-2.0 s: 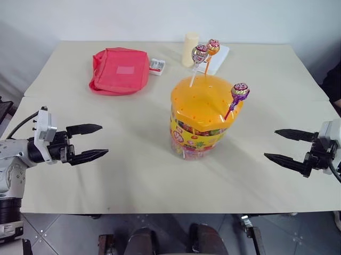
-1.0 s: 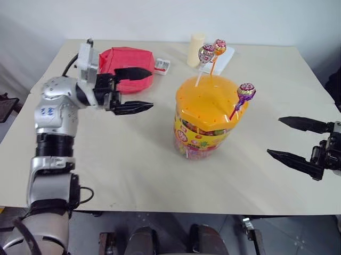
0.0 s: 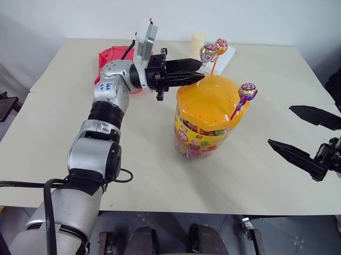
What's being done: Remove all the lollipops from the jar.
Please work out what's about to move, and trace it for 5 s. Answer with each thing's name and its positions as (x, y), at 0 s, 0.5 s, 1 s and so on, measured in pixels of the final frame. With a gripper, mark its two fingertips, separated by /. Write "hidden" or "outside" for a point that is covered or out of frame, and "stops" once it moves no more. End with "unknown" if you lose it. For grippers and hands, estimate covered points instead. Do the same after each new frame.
white lollipop: (206, 61) (204, 37) (165, 43) (78, 125) (72, 136) (72, 138) (68, 139) stops
purple lollipop: (245, 98) (239, 97) (237, 97) (239, 96) (238, 96) (239, 96) (233, 95) (235, 95) (240, 89) (270, 66) (307, 101)
left gripper: (202, 63)/(205, 76) (204, 41)/(206, 46) (166, 44)/(168, 47) (78, 127)/(78, 130) (77, 131)/(77, 134) (93, 102)/(95, 106) (137, 65)/(139, 96) (133, 82)/(131, 114) (123, 95)/(121, 127) (120, 94)/(119, 126) (115, 91)/(116, 123)
right gripper: (289, 108)/(267, 140) (287, 105)/(267, 139) (277, 104)/(263, 138) (263, 104)/(254, 135) (259, 103)/(251, 134) (266, 99)/(256, 131) (257, 97)/(243, 134) (230, 96)/(215, 128) (219, 92)/(216, 103) (246, 73)/(245, 76) (292, 105)/(291, 107)

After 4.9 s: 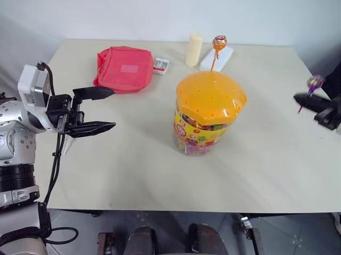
white lollipop: (69, 139) (69, 139) (69, 139) (67, 140) (60, 144) (58, 145) (58, 145) (55, 148) (55, 148) (55, 148) hidden
purple lollipop: (312, 90) (290, 142) (290, 141) (288, 141) (283, 138) (281, 137) (281, 137) (279, 134) (280, 134) (280, 135) hidden
orange lollipop: (218, 50) (217, 50) (217, 50) (216, 50) (207, 49) (206, 45) (234, 13) (277, 81) (275, 108) (262, 115) (262, 117)
left gripper: (115, 92)/(116, 124) (114, 88)/(117, 120) (117, 84)/(119, 116) (120, 81)/(123, 114) (117, 83)/(122, 116) (112, 84)/(119, 116) (114, 79)/(121, 112) (120, 77)/(125, 110) (121, 82)/(126, 113) (117, 94)/(122, 122) (111, 111)/(119, 131)
right gripper: (294, 95)/(294, 97) (282, 145)/(282, 147) (283, 148)/(275, 149) (267, 73)/(250, 90) (218, 53)/(205, 67) (193, 47)/(190, 52) outside (278, 99)/(276, 101) (267, 108)/(266, 109) (261, 106)/(257, 109) (248, 122)/(241, 136)

